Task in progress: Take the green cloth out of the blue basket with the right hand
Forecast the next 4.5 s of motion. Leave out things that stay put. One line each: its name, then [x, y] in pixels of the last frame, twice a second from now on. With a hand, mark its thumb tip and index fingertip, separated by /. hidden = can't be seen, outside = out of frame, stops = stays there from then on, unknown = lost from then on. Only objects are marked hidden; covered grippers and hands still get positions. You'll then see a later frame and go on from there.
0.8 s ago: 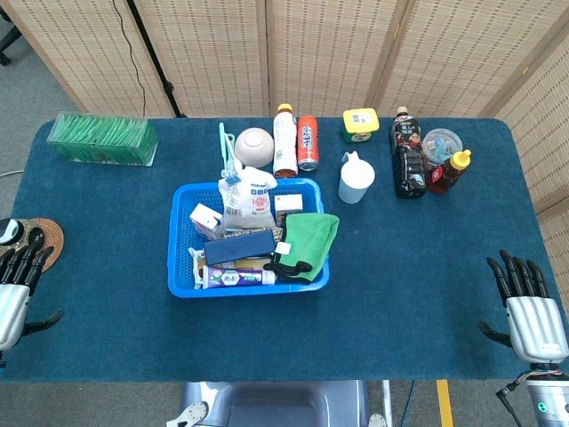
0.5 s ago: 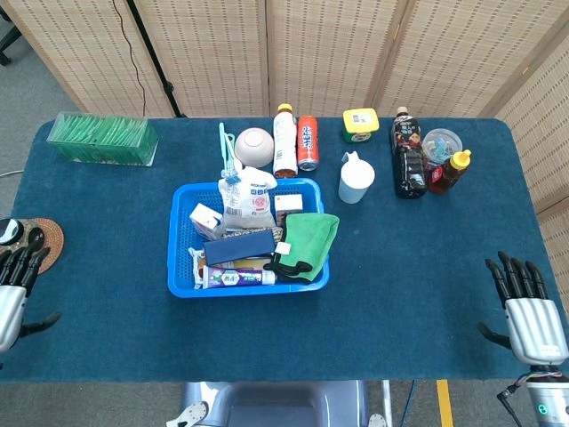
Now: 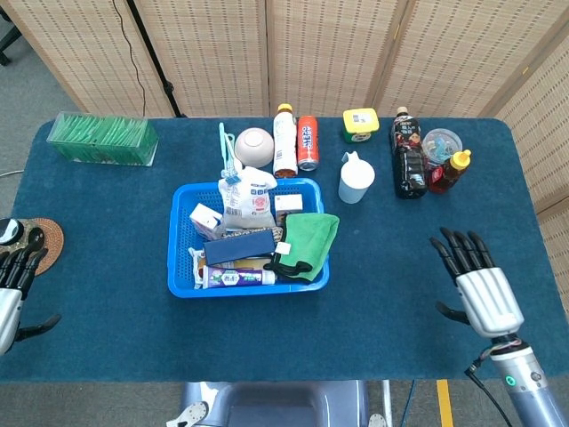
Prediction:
green cloth: [304, 246] [304, 246] [304, 246] [303, 246] [301, 247] [303, 241] [351, 201] [399, 196] [403, 217] [398, 227]
right robot hand: [437, 303]/[431, 238] [367, 287]/[333, 230] [343, 276]/[304, 223] [322, 266]/[296, 229] [307, 257]/[289, 232] [305, 235]/[291, 211] [361, 193]/[348, 163] [410, 188]/[398, 160] [415, 219]/[404, 194] [424, 251]/[407, 204]

